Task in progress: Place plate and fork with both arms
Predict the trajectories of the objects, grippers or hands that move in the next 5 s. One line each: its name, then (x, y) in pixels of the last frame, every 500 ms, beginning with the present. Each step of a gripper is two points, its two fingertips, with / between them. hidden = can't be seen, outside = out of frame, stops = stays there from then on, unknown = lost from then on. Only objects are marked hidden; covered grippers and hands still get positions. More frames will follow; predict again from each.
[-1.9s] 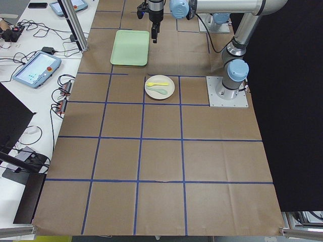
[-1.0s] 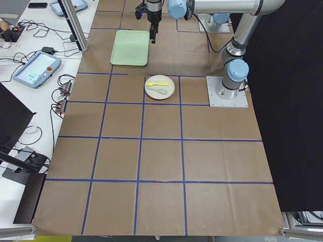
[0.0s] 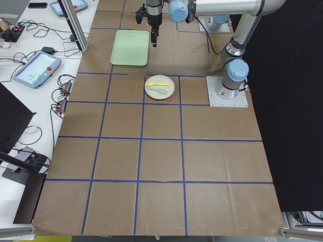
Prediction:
round cream plate: (159, 87) (159, 87) (159, 87) (159, 87) (159, 87) (159, 87) (159, 87) (159, 87) (157, 86) (154, 83) hidden
robot's left gripper: (155, 47)/(157, 37) (156, 53)/(157, 42) (160, 72)/(161, 61) (160, 90)/(161, 78) (160, 100)/(160, 88) (158, 105)/(158, 94) (158, 103)/(158, 95) (158, 100)/(158, 96) (157, 98)/(157, 97) (155, 95)/(155, 94) (145, 84)/(145, 83)

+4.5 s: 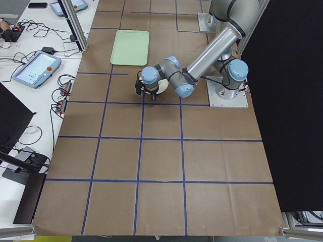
round cream plate: (154, 83) hidden hidden hidden hidden (132, 46) stops
robot's left gripper: (155, 94)/(155, 94) (144, 83)/(144, 82) (129, 65)/(129, 64) (126, 54)/(127, 53) (128, 54)/(128, 54) (128, 55)/(128, 55) (128, 56)/(130, 49) (134, 48)/(138, 38) (152, 39)/(156, 28) (163, 39)/(166, 28) (163, 41)/(166, 31)
robot's right gripper: outside outside outside outside outside outside outside outside outside outside (137, 12)/(138, 4)

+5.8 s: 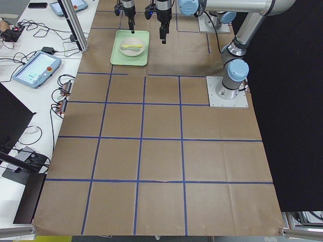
yellow plastic fork: (132, 46) (132, 46) (132, 46) (132, 46) (132, 46) (132, 46) (132, 46) (131, 45) (131, 45) (131, 38) (131, 31)
robot's right gripper: (133, 34)/(133, 26) (133, 40)/(134, 32) (134, 43)/(135, 38) (134, 43)/(135, 40) (133, 45)/(134, 42) (133, 47)/(133, 44) (133, 48)/(133, 45) (133, 47)/(133, 45) (132, 45)/(132, 44) (131, 39)/(131, 37) (132, 32)/(133, 30)

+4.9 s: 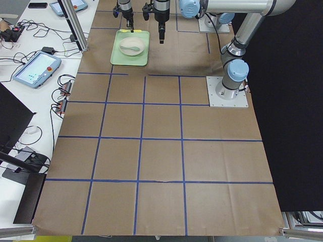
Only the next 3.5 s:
robot's right gripper: (132, 32)/(132, 31) (134, 34)/(134, 32) (136, 36)/(136, 35) (133, 34)/(134, 29) (138, 20)/(139, 13) outside outside outside

